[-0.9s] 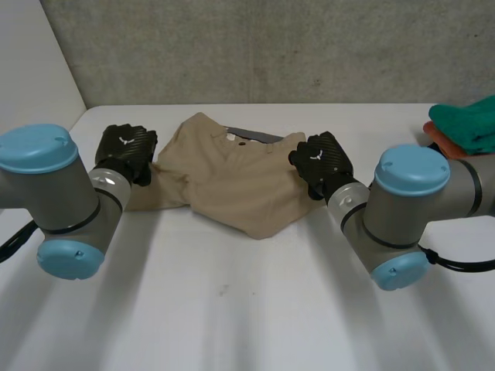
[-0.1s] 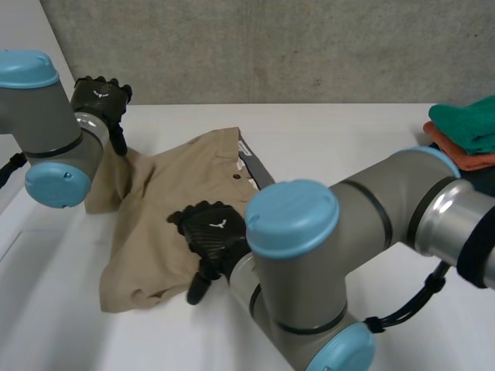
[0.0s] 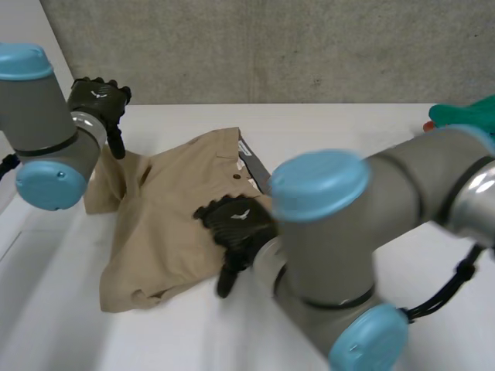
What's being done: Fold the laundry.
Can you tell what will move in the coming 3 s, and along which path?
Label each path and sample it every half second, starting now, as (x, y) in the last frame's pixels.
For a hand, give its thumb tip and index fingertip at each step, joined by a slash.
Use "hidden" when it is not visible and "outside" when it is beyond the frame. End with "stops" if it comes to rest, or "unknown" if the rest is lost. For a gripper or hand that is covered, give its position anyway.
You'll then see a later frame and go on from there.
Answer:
khaki shorts: (181, 215) (181, 215) (179, 213) (228, 151) (251, 66) (258, 151) (265, 237)
left black-gloved robot hand: (119, 156)/(127, 97) (128, 281)/(144, 210) (141, 276)/(145, 259) (118, 100)/(118, 83) outside outside (169, 315)/(193, 298)
right black-gloved robot hand: (222, 294)/(196, 216) (282, 228)/(236, 178) (268, 215)/(251, 197) (361, 82)/(354, 65) outside outside (373, 277)/(350, 259)

